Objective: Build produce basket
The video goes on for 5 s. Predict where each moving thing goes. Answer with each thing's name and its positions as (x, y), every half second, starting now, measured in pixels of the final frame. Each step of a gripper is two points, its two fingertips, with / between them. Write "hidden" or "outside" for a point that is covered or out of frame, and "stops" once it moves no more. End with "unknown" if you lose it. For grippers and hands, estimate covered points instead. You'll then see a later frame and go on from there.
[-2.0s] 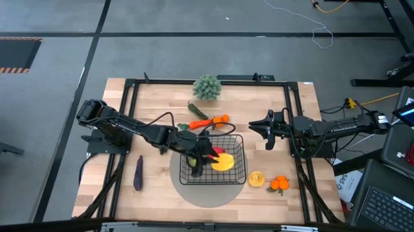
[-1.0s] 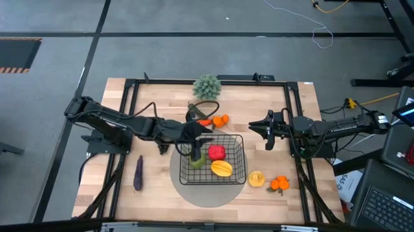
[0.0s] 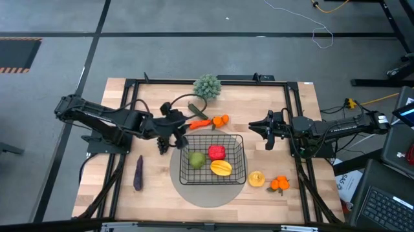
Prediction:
robot's left gripper: (190, 118)/(192, 123) (186, 105)/(189, 109) (188, 113)/(189, 117) (188, 106)/(190, 110) (196, 104)/(196, 109) (196, 106)/(196, 113) (197, 107)/(196, 114) (195, 109)/(194, 116) (193, 112)/(193, 115) (192, 112)/(192, 114) (188, 109)/(188, 110)

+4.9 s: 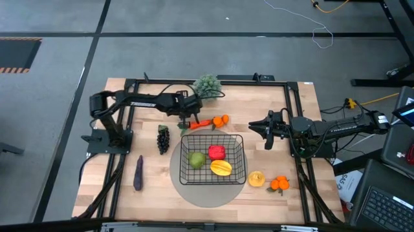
dark green cucumber: (193, 113) (191, 113) (198, 120) (203, 132) (204, 143) (209, 149) (217, 155) (215, 151) (213, 147) (211, 144) (209, 144)
robot's left gripper: (188, 109)/(189, 111) (189, 108)/(189, 109) (196, 119)/(196, 121) (202, 135)/(202, 137) (202, 143)/(202, 145) (204, 151)/(204, 153) (221, 156)/(220, 158) (231, 156)/(231, 158) (220, 149)/(220, 151) (210, 142)/(210, 144) (208, 142)/(207, 144)

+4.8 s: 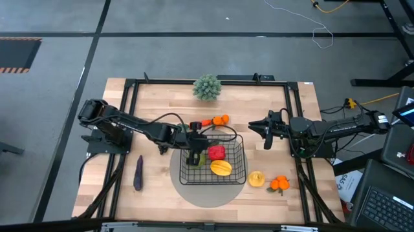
dark green cucumber: (209, 144) (208, 144) (207, 143) (203, 148) stops
robot's left gripper: (208, 144)/(208, 145) (208, 142)/(207, 144) (207, 141)/(208, 145) (206, 140)/(207, 147) (211, 140)/(211, 147) (211, 139)/(211, 147) (212, 139)/(211, 146) (212, 136)/(211, 144) (212, 129)/(212, 137) stops
robot's right gripper: (248, 127)/(249, 124) (248, 127)/(249, 124) (248, 126)/(249, 123) (248, 126)/(249, 123) (249, 126)/(249, 122) (251, 133)/(251, 129) (318, 170)/(316, 166) (312, 159)/(310, 154) (285, 127)/(282, 122) (270, 166)/(267, 162) (258, 181)/(258, 177)

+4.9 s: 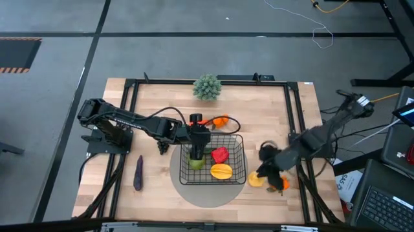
yellow pear: (256, 179) (256, 179) (256, 179) (256, 179) (256, 179) (257, 177) (256, 174) (261, 164) (262, 141) (258, 128) (253, 125)
robot's left gripper: (210, 132)/(210, 139) (210, 132)/(210, 139) (210, 132)/(210, 139) (210, 132)/(210, 139) (210, 132)/(210, 139) (210, 132)/(210, 139) (210, 132)/(210, 139) (210, 131)/(210, 139) (202, 118)/(203, 126) (182, 112)/(184, 120) (166, 116)/(169, 123)
robot's right gripper: (258, 177)/(257, 173) (257, 182)/(257, 178) (258, 180)/(259, 176) (258, 180)/(259, 176) (257, 178)/(258, 174) (259, 176)/(260, 172) (257, 171)/(257, 171) (262, 165)/(262, 165) (268, 138)/(268, 138) (263, 123)/(263, 123) (253, 119)/(253, 119)

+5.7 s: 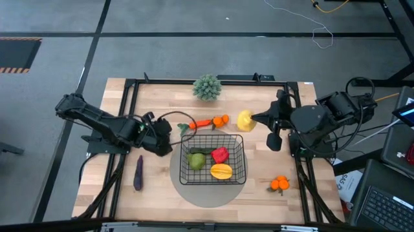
yellow pear: (246, 121) (242, 133) (228, 148) (218, 154) (217, 157) (219, 158) (218, 159) (216, 161) (214, 164) (217, 167) (221, 169)
robot's left gripper: (168, 127)/(171, 133) (172, 136)/(175, 143) (187, 140)/(188, 147) (189, 143)/(190, 151) stops
robot's right gripper: (252, 118)/(252, 118) (250, 121)/(250, 121) (227, 149)/(227, 149) (226, 143)/(226, 143) (224, 145)/(224, 145) (214, 157)/(214, 157) (230, 143)/(230, 143) (241, 137)/(241, 137) (228, 153)/(228, 153) (226, 159)/(226, 159) (226, 157)/(226, 157)

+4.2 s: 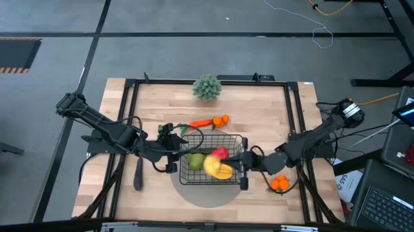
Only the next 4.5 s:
yellow pear: (213, 165) (219, 168) (219, 168) (209, 163) (205, 157) (207, 150) stops
robot's right gripper: (221, 161)/(221, 161) (227, 159)/(227, 159) (224, 156)/(224, 156) (208, 157)/(208, 157) (202, 151)/(203, 148) (203, 155)/(204, 150) (228, 160)/(228, 154) (248, 171)/(247, 165) (255, 181)/(255, 176) (270, 191)/(271, 188)

